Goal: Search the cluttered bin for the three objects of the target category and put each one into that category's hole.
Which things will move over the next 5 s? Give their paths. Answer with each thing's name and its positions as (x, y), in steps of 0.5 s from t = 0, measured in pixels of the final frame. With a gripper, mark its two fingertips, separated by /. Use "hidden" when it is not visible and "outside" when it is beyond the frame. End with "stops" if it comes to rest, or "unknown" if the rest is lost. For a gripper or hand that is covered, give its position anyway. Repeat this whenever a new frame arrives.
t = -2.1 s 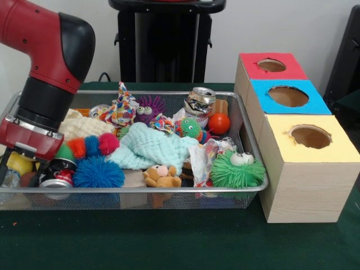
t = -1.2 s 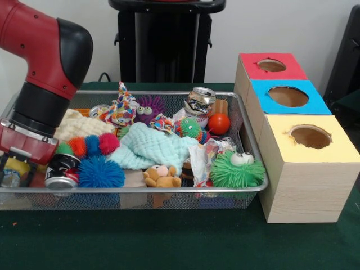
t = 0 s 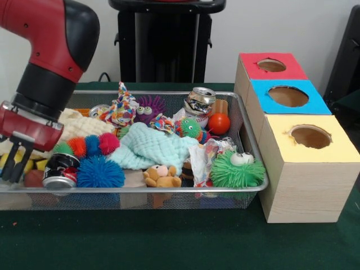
crushed clear plastic bottle: (9, 182) (10, 181) (10, 181) (10, 181) (7, 181) (4, 181) (2, 180) (2, 179) (10, 180) (15, 178) (27, 168)
crushed black soda can: (60, 173) (60, 173) (60, 173) (61, 173) (60, 173) (56, 173) (54, 173) (51, 174) (56, 174) (61, 172) (67, 170)
robot gripper: (4, 179)/(13, 182) (5, 157)/(22, 164) (0, 154)/(30, 165) (4, 159)/(36, 171) (4, 162)/(33, 174) (0, 161)/(18, 173) (0, 167)/(9, 179) (0, 180)/(6, 190) (0, 188)/(23, 192) (2, 187)/(27, 191) (10, 180)/(37, 185)

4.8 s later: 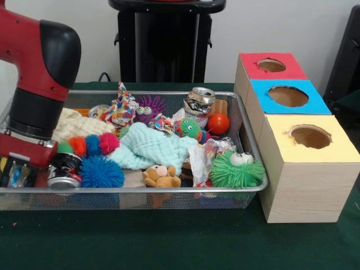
crushed clear plastic bottle: (19, 176) (39, 155) (55, 118) (96, 94) (137, 87) (181, 76) (218, 67) (250, 65) (276, 70) (287, 77) (287, 85)
crushed black soda can: (65, 172) (71, 167) (53, 173) stops
robot gripper: (3, 187)/(29, 190) (21, 171)/(48, 178) (38, 133)/(65, 140) (81, 110)/(106, 114) (125, 103)/(148, 105) (171, 93)/(193, 94) (208, 84)/(231, 85) (240, 82)/(263, 82) (266, 87)/(289, 86) (277, 94)/(300, 93) (277, 100)/(299, 99)

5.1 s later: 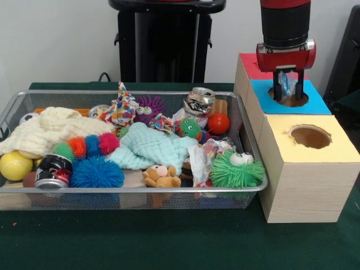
robot gripper: (277, 101)/(299, 100) (273, 102)/(302, 102) (275, 100)/(304, 100) (273, 99)/(302, 98) (271, 97)/(300, 97) (272, 92)/(301, 91) (258, 78)/(287, 79) (205, 68)/(234, 75) (139, 62)/(169, 74) (78, 72)/(110, 87) (40, 93)/(69, 109)

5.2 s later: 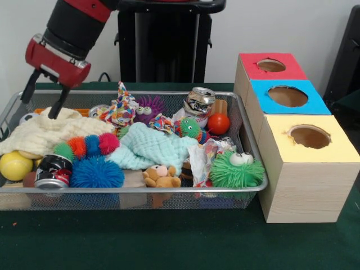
cream cloth: (55, 132) (55, 132) (55, 132) (53, 132) (54, 131) (81, 129) (119, 136) (148, 143) (151, 146) stops
robot gripper: (24, 102)/(52, 118) (48, 117)/(74, 130) (60, 125)/(85, 136) (61, 131)/(76, 138) (70, 130)/(79, 136) (108, 116)/(117, 123) (148, 119)/(159, 122) (176, 121)/(195, 124) (180, 113)/(211, 117) (183, 92)/(214, 96) (149, 82)/(180, 86)

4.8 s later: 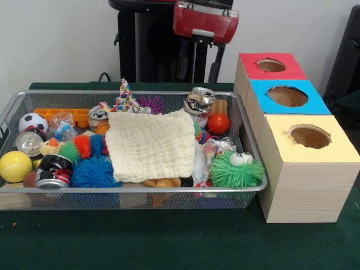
crushed plastic bottle with blue label: (63, 128) (63, 128) (63, 128) (63, 128) (63, 128) (63, 129) (62, 129) (59, 131) (58, 132) (61, 132) (72, 127)
robot gripper: (181, 79)/(212, 83) (119, 85)/(149, 91) (75, 102)/(103, 110) (62, 117)/(88, 125) (62, 124)/(88, 132) (53, 123)/(79, 132) (49, 123)/(74, 132) (48, 133)/(72, 138) (48, 137)/(68, 139) (51, 138)/(70, 139) (63, 128)/(79, 129)

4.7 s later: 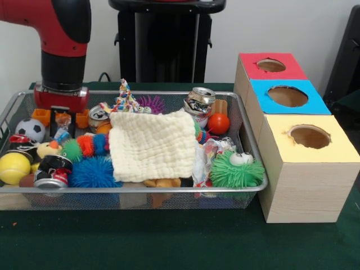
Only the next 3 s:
crushed plastic bottle with blue label: (63, 132) (77, 124) (88, 110) (103, 92) (140, 76) (187, 59) (222, 38)
robot gripper: (53, 137)/(71, 138) (71, 121)/(84, 123) (82, 102)/(94, 104) (97, 82)/(108, 85) (133, 68)/(144, 70) (179, 54)/(190, 55) (212, 33)/(223, 34)

